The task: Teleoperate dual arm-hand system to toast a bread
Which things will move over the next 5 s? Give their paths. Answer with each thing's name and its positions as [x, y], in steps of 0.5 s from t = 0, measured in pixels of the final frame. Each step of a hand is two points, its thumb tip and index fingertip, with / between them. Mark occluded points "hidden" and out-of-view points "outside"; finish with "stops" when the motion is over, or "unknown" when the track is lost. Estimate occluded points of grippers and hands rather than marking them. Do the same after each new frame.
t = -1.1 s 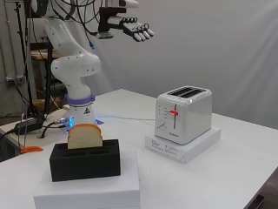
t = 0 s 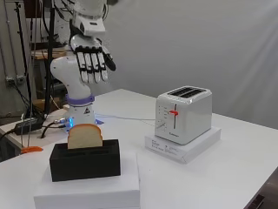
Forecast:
slice of bread: [85, 143] [85, 143] [85, 143] [85, 143] [84, 140] [84, 142] [100, 117] [115, 92] [135, 69] [173, 54] [203, 47]
black slotted bread holder: [85, 160] [85, 160] [85, 160] [85, 160] [84, 158] [84, 159] [83, 158] [81, 157] stops
plain white box: [89, 182] [89, 182] [89, 182] [89, 182] [88, 182] [88, 182] [86, 180] [85, 178] stops
five-fingered robot hand: [114, 70]/[105, 81] [109, 92]/[102, 108] [102, 107]/[95, 126] [92, 109]/[85, 130] [81, 123]/[83, 128] [123, 94]/[128, 106] [124, 82]/[129, 91] [125, 70]/[130, 76] [133, 58]/[139, 61] [169, 45]/[178, 48] [197, 40]/[207, 44]

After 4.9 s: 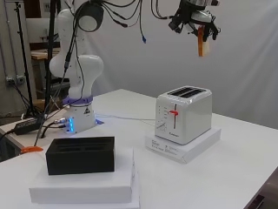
slice of bread: [204, 41] [199, 69] [197, 75] [191, 81] [191, 92] [192, 93] [192, 93] [192, 93] [192, 96] [192, 100] [193, 103]
red toaster lever: [173, 113] [173, 113] [173, 113] [173, 113] [173, 113] [173, 113] [173, 113] [173, 113] [173, 117] [173, 122] [174, 126]
five-fingered robot hand: [199, 35]/[208, 38] [191, 60]/[203, 65] [190, 67]/[201, 71] [185, 71]/[197, 77] [199, 70]/[211, 81] [195, 81]/[208, 83] [185, 90]/[185, 99] [177, 101]/[177, 115] [175, 110]/[175, 126] [173, 117]/[172, 136] [175, 117]/[175, 135]

